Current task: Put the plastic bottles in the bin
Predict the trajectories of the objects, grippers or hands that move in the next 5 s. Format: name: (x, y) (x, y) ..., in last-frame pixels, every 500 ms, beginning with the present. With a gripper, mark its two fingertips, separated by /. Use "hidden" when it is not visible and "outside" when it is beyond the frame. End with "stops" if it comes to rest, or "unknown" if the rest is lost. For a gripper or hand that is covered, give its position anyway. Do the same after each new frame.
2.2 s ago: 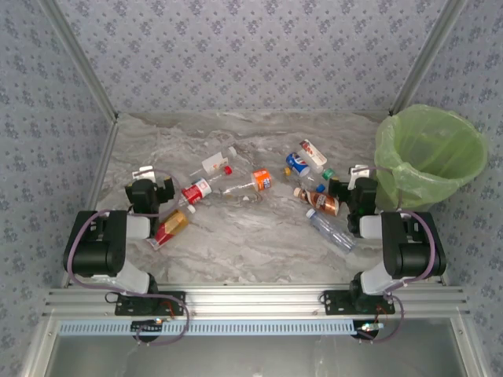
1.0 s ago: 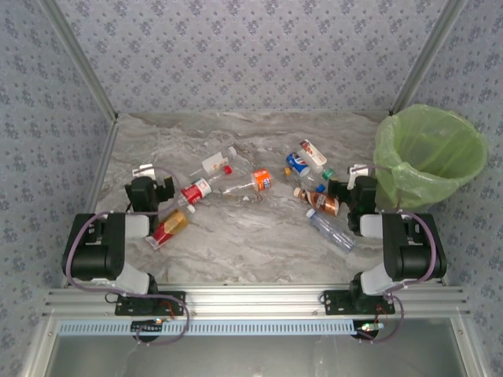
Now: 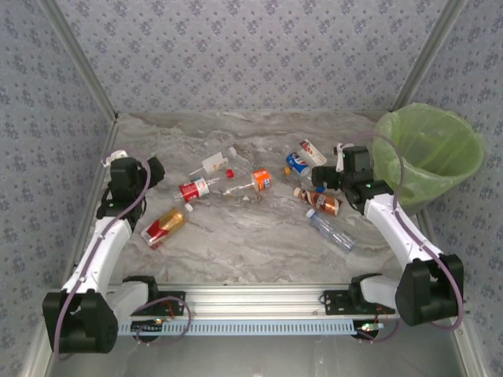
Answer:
clear bottle with white cap: (331, 231) (331, 231) (322, 235) (314, 237) (307, 234) (306, 223) (307, 192) (331, 151) (387, 119) (430, 119) (429, 127)
robot's left gripper: (127, 178)/(152, 163) (157, 192)/(180, 177) (152, 190)/(175, 175) (152, 191)/(175, 176) (149, 194)/(172, 178) (148, 195)/(171, 179) (150, 195)/(171, 178) (155, 196)/(175, 178) (160, 195)/(179, 178) stops
robot's right gripper: (317, 173)/(345, 173) (322, 207)/(349, 214) (311, 229)/(338, 235) (299, 234)/(323, 234) (298, 234)/(316, 231) (297, 227)/(310, 223) (292, 191)/(305, 190) (316, 148)/(328, 149) (375, 108)/(388, 112) (429, 111)/(442, 118) (421, 126)/(434, 132)

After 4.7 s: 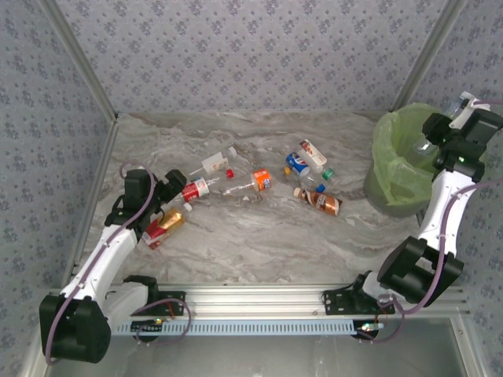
clear bottle with white cap: (440, 126) (422, 128) (408, 130) hidden hidden hidden hidden hidden hidden hidden hidden
gold and red tea bottle: (165, 225) (165, 225) (165, 225) (165, 225) (165, 225) (165, 225) (168, 228) (174, 234) (180, 240) stops
robot's left gripper: (161, 194)/(180, 177) (161, 194)/(180, 177) (161, 194)/(180, 177) (160, 197)/(179, 180) (151, 204)/(174, 187) (149, 217)/(173, 201) (162, 222)/(188, 210) (163, 223)/(192, 218) (169, 217)/(198, 215) (180, 213)/(207, 226) (178, 220)/(201, 236)
robot's right gripper: (433, 118)/(446, 125) (402, 128)/(415, 132) (396, 128)/(415, 134) (400, 122)/(424, 132) (368, 108)/(400, 116) (311, 123)/(342, 121) (284, 135)/(315, 128) (286, 134)/(317, 127) (286, 135)/(317, 127) (290, 136)/(322, 129) (310, 138)/(342, 134)

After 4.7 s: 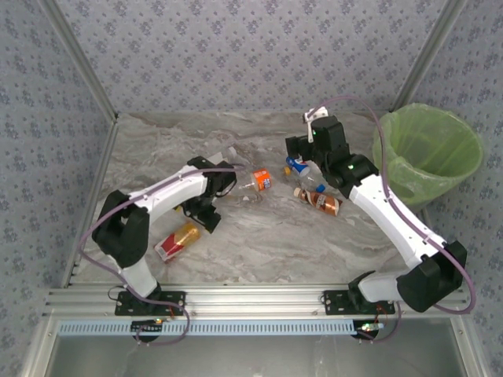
gold and red tea bottle: (179, 240) (180, 242) (187, 236) (201, 217) (216, 198) (227, 178) (236, 164) (238, 162) (238, 162) (250, 158) (269, 152)
robot's left gripper: (178, 212)/(203, 228) (181, 227)/(203, 242) (186, 234)/(198, 243) (193, 215)/(207, 222) (218, 185)/(233, 190) (225, 162)/(241, 164) (235, 146)/(249, 146) (235, 146)/(248, 144) (236, 144)/(249, 142) (237, 146)/(249, 144) (230, 142)/(249, 143)
robot's right gripper: (294, 138)/(326, 132) (321, 140)/(354, 139) (325, 140)/(357, 140) (314, 149)/(345, 147) (281, 158)/(309, 152) (263, 181)/(286, 170) (238, 194)/(253, 172) (226, 179)/(244, 154) (225, 164)/(240, 147) (227, 166)/(241, 150) (238, 158)/(253, 145)

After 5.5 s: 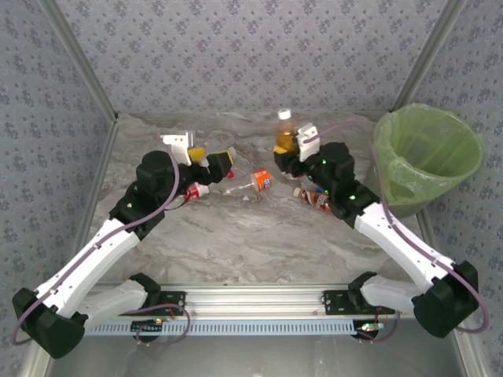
gold and red tea bottle: (288, 146) (353, 124) (411, 115) (434, 118) (421, 123) (411, 133) (405, 148) (402, 154) (402, 154) hidden hidden
robot's left gripper: (204, 151)/(229, 152) (185, 162)/(211, 159) (186, 166)/(212, 161) (184, 170)/(210, 164) (185, 176)/(211, 171) (181, 181)/(208, 175) (168, 182)/(196, 178) (159, 185)/(185, 179) (166, 184)/(190, 175) (175, 186)/(199, 183) (191, 199)/(215, 200)
robot's right gripper: (277, 147)/(294, 137) (339, 121)/(360, 118) (409, 104)/(433, 110) (430, 111)/(452, 120) (411, 119)/(432, 126) (398, 124)/(420, 131) (397, 124)/(423, 133) (404, 116)/(435, 130) (385, 120)/(416, 130) (353, 134)/(385, 134) (350, 140)/(380, 141)

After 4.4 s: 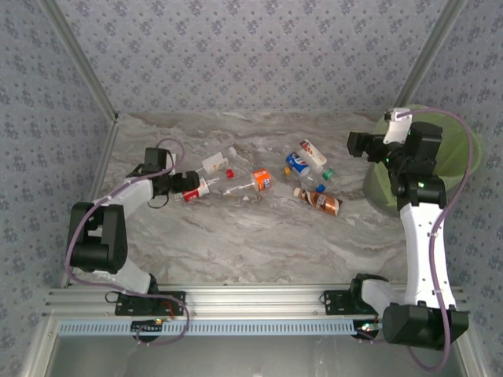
clear bottle with red label and cap: (200, 186) (205, 186) (209, 185) (213, 183) (215, 174) (227, 165) (244, 163) (261, 165) (265, 165) (268, 166) (290, 160)
robot's left gripper: (171, 186)/(195, 182) (187, 195)/(212, 195) (192, 207)/(213, 210) (196, 208)/(212, 211) (198, 202)/(213, 206) (210, 187)/(224, 190) (236, 186)/(248, 192) (249, 185)/(261, 193) (251, 186)/(263, 194) (250, 184)/(267, 196) (242, 180)/(264, 195)
robot's right gripper: (354, 133)/(386, 134) (351, 138)/(382, 138) (347, 140)/(377, 140) (334, 143)/(364, 140) (323, 142)/(353, 138) (304, 142)/(332, 136) (287, 130)/(313, 129) (266, 134)/(283, 135) (271, 129)/(277, 130) (272, 130)/(279, 130) (279, 131)/(287, 131)

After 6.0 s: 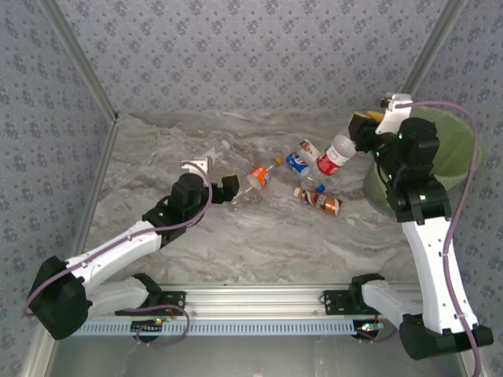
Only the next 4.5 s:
clear bottle with red label and cap: (343, 147) (391, 130) (433, 123) hidden hidden hidden hidden (417, 165) stops
robot's left gripper: (207, 176)/(234, 176) (209, 178)/(236, 180) (209, 178)/(236, 180) (209, 179)/(235, 181) (209, 179)/(235, 181) (206, 178)/(233, 179) (198, 179)/(224, 176) (195, 183)/(221, 180) stops
robot's right gripper: (357, 115)/(367, 115) (412, 96)/(425, 99) (464, 92)/(478, 97) (464, 112)/(477, 116) (448, 130)/(461, 133) (413, 121)/(446, 131) (366, 118)/(400, 121) (320, 134)/(352, 125) (303, 171)/(330, 163) (300, 193)/(325, 189)

